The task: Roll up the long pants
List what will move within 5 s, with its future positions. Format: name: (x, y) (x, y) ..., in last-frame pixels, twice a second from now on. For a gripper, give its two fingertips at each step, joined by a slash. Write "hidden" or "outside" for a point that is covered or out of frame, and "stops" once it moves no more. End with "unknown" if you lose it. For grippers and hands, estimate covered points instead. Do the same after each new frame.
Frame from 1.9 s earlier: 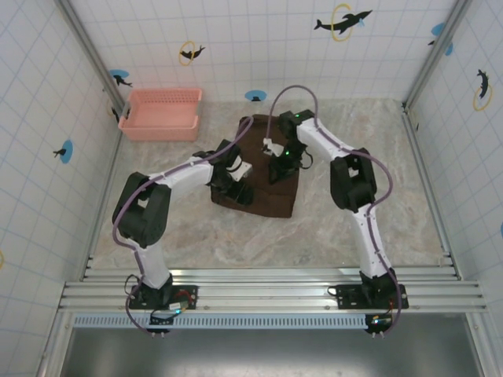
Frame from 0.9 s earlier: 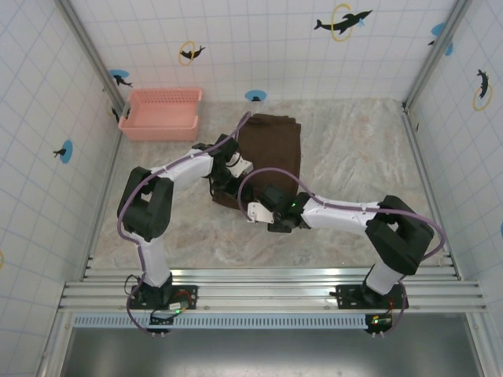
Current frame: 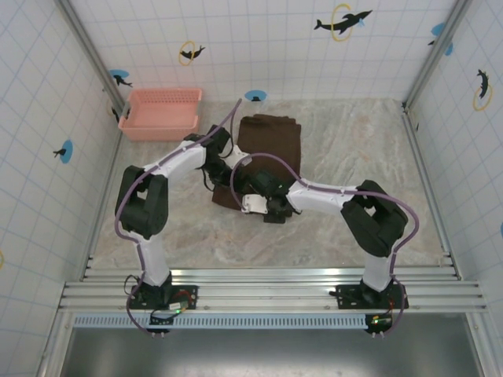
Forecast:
robot's left gripper: (234, 188)/(252, 194) (221, 173)/(239, 179) (217, 170)/(236, 177) (227, 174)/(245, 180) (235, 176)/(254, 179) (236, 176)/(255, 177) (236, 177)/(255, 178) (236, 178)/(254, 180) (236, 180)/(252, 181) (233, 180)/(249, 180) (225, 164)/(242, 164)
robot's right gripper: (270, 214)/(270, 210) (255, 216)/(256, 214) (261, 194)/(262, 194) (272, 186)/(273, 186) (273, 179)/(277, 181) (266, 198)/(271, 188) (264, 215)/(267, 201) (268, 208)/(269, 196) (267, 203)/(267, 202) (264, 206)/(264, 205) (263, 192)/(264, 192)

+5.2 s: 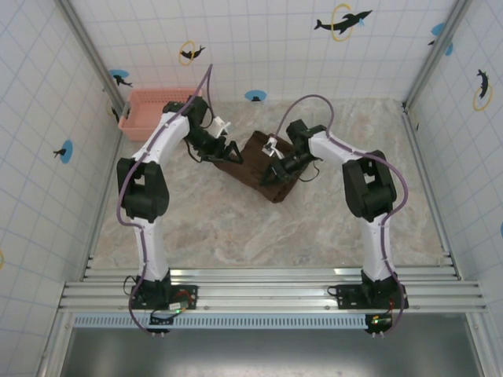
brown long pants: (265, 166) (271, 162) (285, 161) (294, 164) (294, 166) (288, 168) (273, 173) (266, 179) (263, 182) (267, 182) (282, 176)
robot's left gripper: (224, 163)/(241, 163) (232, 157)/(249, 156) (247, 152)/(265, 149) (259, 152)/(274, 148) (251, 163)/(269, 158) (260, 162)/(261, 162) (238, 167)/(240, 167) (233, 172)/(236, 172) (233, 174)/(235, 174) (225, 171)/(239, 169) (224, 157)/(244, 153)
robot's right gripper: (260, 184)/(261, 184) (269, 171)/(270, 171) (269, 170)/(270, 170) (270, 169)/(271, 170) (271, 172)/(271, 173) (271, 173)/(271, 173) (274, 172)/(281, 170) (244, 204)/(254, 190) (239, 206)/(250, 191) (249, 201)/(253, 198) (268, 181)/(271, 182)

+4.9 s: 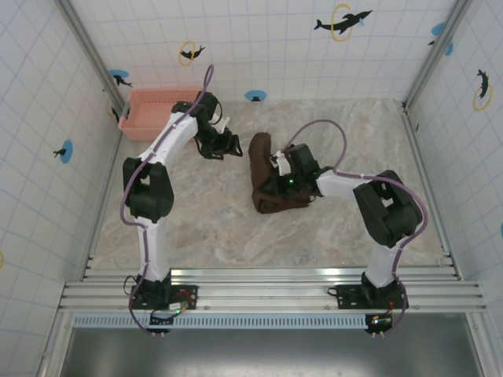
brown long pants: (279, 177) (290, 175) (289, 176) (291, 181) (276, 196) (258, 209) (256, 206) (256, 200) (258, 197) stops
robot's left gripper: (224, 159)/(241, 156) (242, 154)/(264, 150) (260, 159)/(282, 157) (244, 174)/(268, 178) (228, 187)/(248, 194) (213, 211)/(234, 220) (201, 195)/(224, 208) (211, 192)/(234, 209) (221, 187)/(243, 203) (226, 185)/(246, 200) (226, 186)/(246, 200)
robot's right gripper: (260, 189)/(263, 189) (271, 181)/(273, 183) (268, 185)/(271, 186) (271, 192)/(275, 192) (261, 205)/(263, 205) (271, 219)/(275, 219) (275, 211)/(278, 211) (271, 204)/(275, 205) (270, 203)/(273, 205) (272, 200)/(277, 200) (280, 210)/(289, 194)

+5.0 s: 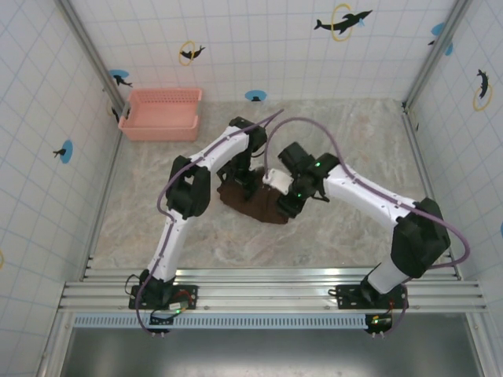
brown long pants: (259, 196) (257, 194) (253, 194) (250, 194) (251, 185) (256, 179) (257, 176) stops
robot's left gripper: (226, 186)/(246, 200) (226, 186)/(245, 200) (222, 188)/(241, 201) (215, 178)/(235, 190) (207, 160)/(231, 170) (225, 191)/(249, 187) (249, 192)/(276, 194) (225, 198)/(250, 190) (230, 181)/(252, 167) (238, 176)/(260, 163) (241, 178)/(264, 168)
robot's right gripper: (279, 212)/(288, 195) (270, 230)/(274, 208) (268, 215)/(269, 206) (260, 213)/(263, 208) (259, 192)/(262, 194) (259, 186)/(261, 189) (260, 184)/(262, 187) (260, 184)/(262, 187) (261, 183)/(263, 187) (262, 182)/(264, 185) (263, 179)/(266, 186)

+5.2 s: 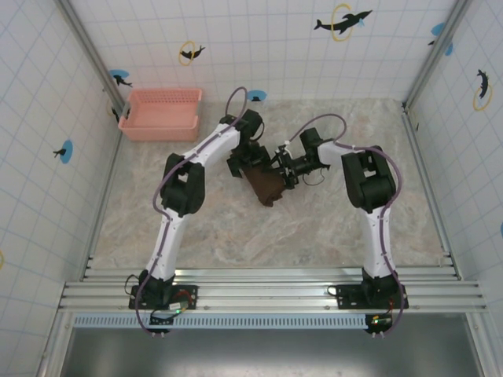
brown long pants: (261, 174) (260, 174) (243, 155) (208, 105) (169, 79) (166, 116) (165, 115) (163, 124) stops
robot's left gripper: (242, 178)/(265, 168) (247, 177)/(259, 172) (238, 163)/(246, 157) (195, 99)/(199, 89) (158, 84)/(158, 74) (165, 121)/(165, 112) (163, 121)/(161, 98) (151, 132)/(151, 108) (128, 122)/(139, 97) (162, 197)/(187, 198) (178, 170)/(203, 179)
robot's right gripper: (263, 172)/(269, 186) (313, 161)/(323, 176) (308, 165)/(319, 179) (298, 178)/(310, 191) (283, 179)/(295, 189) (274, 172)/(288, 183) (265, 174)/(280, 183) (263, 166)/(277, 175) (278, 159)/(292, 165) (327, 183)/(351, 181) (329, 177)/(354, 170)

